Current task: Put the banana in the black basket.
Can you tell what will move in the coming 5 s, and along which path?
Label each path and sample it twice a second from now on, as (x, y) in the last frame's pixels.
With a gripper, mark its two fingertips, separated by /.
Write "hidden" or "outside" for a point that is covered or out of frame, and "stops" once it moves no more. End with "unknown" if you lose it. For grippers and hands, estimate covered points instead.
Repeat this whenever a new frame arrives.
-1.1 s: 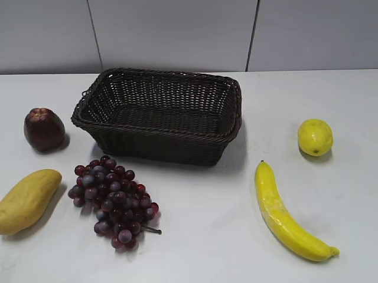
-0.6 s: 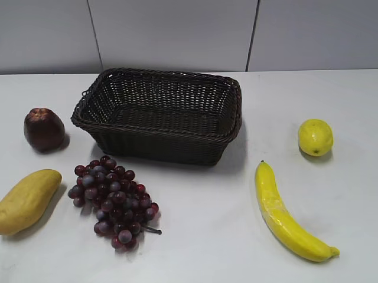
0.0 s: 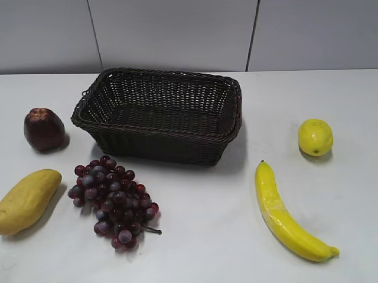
yellow banana: (286, 222) (286, 222) (286, 222) (286, 222) (287, 222) (287, 222) (290, 205) (279, 147) (209, 56) (174, 63) (168, 84)
robot's right gripper: outside outside (307, 176)/(345, 167) (274, 203)/(311, 197) (259, 204)/(294, 197) (262, 213)/(288, 208) (265, 212)/(285, 209) (258, 130)/(279, 128) (183, 41)/(201, 44) (156, 61)/(172, 61) (142, 70)/(171, 66)

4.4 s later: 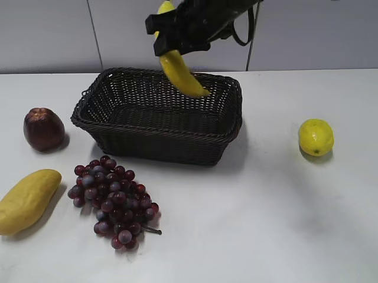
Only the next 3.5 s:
yellow banana: (175, 58) (169, 79) (164, 101) (159, 122) stops
robot's right gripper: (158, 56)/(174, 57) (142, 72)/(171, 68) (168, 44)/(199, 34) (224, 7)/outside (297, 85)/(335, 70) outside outside outside

